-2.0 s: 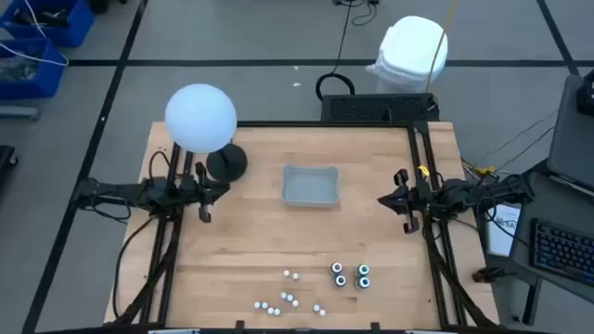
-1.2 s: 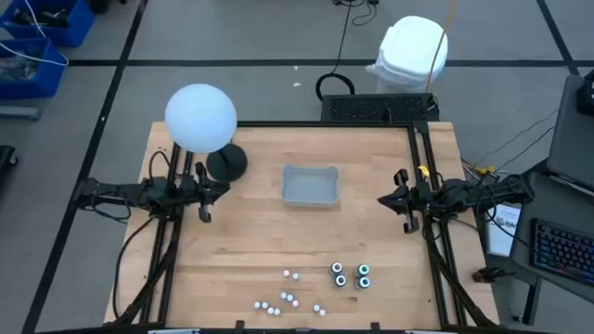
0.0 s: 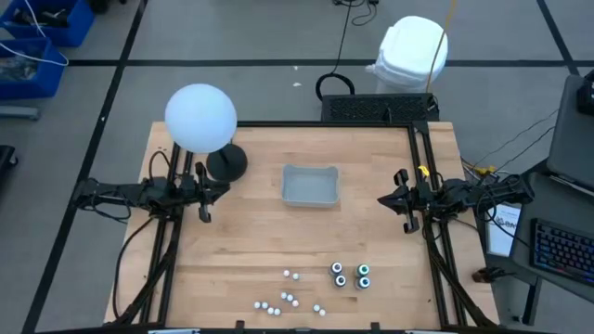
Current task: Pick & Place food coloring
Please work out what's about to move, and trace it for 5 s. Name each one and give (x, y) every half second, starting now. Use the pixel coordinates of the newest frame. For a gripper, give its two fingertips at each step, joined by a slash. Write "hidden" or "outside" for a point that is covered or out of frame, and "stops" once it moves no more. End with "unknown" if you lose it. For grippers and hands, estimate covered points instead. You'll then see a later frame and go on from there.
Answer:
robot's left gripper: (231, 184)/(232, 187) (231, 184)/(232, 187) (231, 184)/(232, 187) (231, 184)/(232, 187) (231, 183)/(231, 186) (233, 191)/(233, 194) (233, 192)/(233, 195) (241, 197)/(241, 197) (257, 199)/(257, 199) (275, 192)/(275, 192) (283, 193)/(283, 193)
robot's right gripper: (376, 201)/(376, 201) (376, 201)/(376, 201) (376, 201)/(376, 201) (376, 201)/(376, 201) (377, 201)/(377, 201) (378, 199)/(378, 199) (377, 189)/(377, 189) (364, 193)/(364, 193) (356, 190)/(356, 190) (349, 179)/(349, 179) (343, 178)/(343, 178)

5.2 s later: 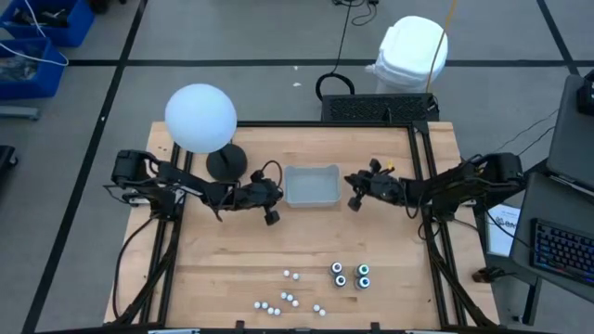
robot's left gripper: (284, 194)/(285, 194) (284, 192)/(284, 192) (284, 193)/(284, 193) (283, 193)/(284, 194) (275, 193)/(275, 193) (254, 197)/(254, 197) (248, 199)/(248, 199) stops
robot's right gripper: (343, 176)/(343, 176) (339, 187)/(339, 187) (338, 189)/(338, 189) (339, 189)/(339, 189) (344, 188)/(344, 188) (354, 197)/(354, 197) (361, 236)/(361, 236) (369, 312)/(369, 312) (379, 314)/(379, 314) (372, 296)/(373, 292) (365, 295)/(371, 281)

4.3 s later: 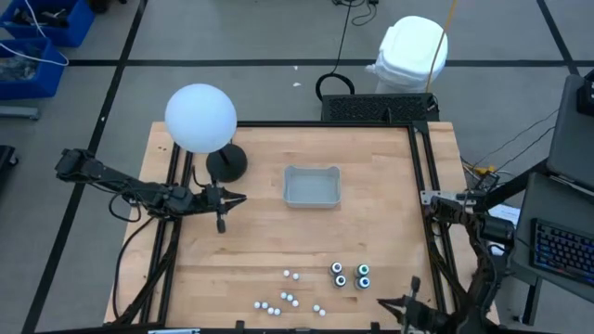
blue food coloring bottle: (363, 283) (363, 283) (363, 283) (363, 283) (363, 283) (363, 287) (363, 291) (338, 253) (313, 214) (292, 183) (291, 177)
robot's right gripper: (377, 301)/(377, 300) (369, 300)/(374, 286) (361, 290)/(368, 276) (360, 289)/(367, 276) (358, 286)/(364, 275) (357, 286)/(360, 279) (358, 294)/(361, 286) (350, 259)/(351, 250) (313, 198)/(314, 189) (286, 179)/(288, 172) (279, 165)/(282, 158)

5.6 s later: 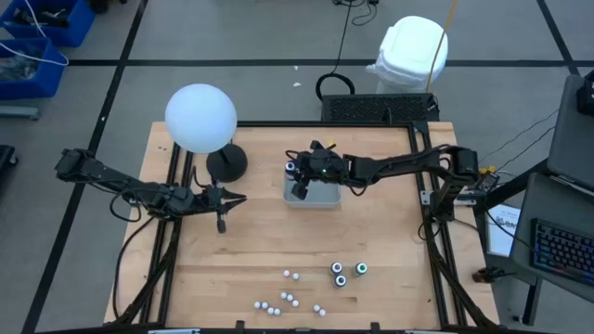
robot's right gripper: (286, 167)/(288, 161) (288, 169)/(291, 163) (287, 172)/(290, 166) (287, 173)/(289, 168) (285, 175)/(288, 169) (285, 175)/(289, 166) (284, 170)/(289, 160) (308, 174)/(312, 159) (337, 228)/(339, 212) (358, 276)/(357, 260) (361, 277)/(360, 261)

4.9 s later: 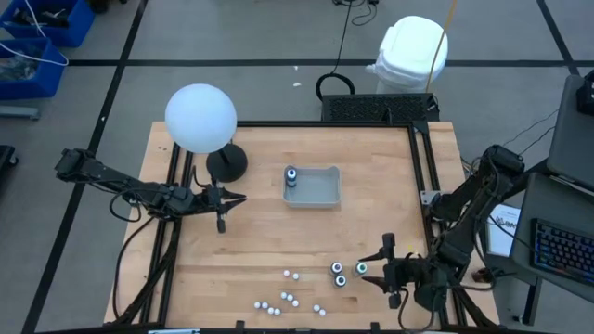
green food coloring bottle: (360, 270) (360, 270) (360, 270) (360, 270) (360, 270) (360, 269) (359, 267) (349, 252) (336, 235) (324, 224) (313, 214)
robot's right gripper: (361, 277)/(360, 261) (370, 274)/(366, 259) (364, 270)/(361, 256) (361, 276)/(358, 263) (358, 274)/(355, 261) (358, 273)/(356, 265) (358, 271)/(356, 263) (348, 252)/(347, 244) (333, 237)/(332, 229) (323, 223)/(323, 216) (319, 220)/(319, 212)

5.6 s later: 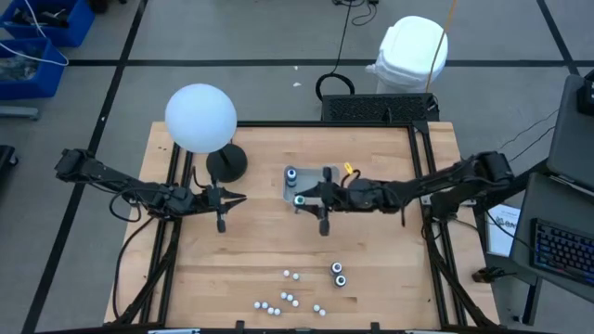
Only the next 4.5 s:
green food coloring bottle: (299, 202) (293, 191) (288, 179) (290, 180) (293, 182) (292, 184) (291, 188) stops
robot's right gripper: (293, 200)/(294, 193) (283, 174)/(286, 168) (281, 176)/(284, 169) (283, 178)/(285, 172) (288, 178)/(291, 172) (287, 181)/(290, 175) (286, 184)/(289, 179) stops

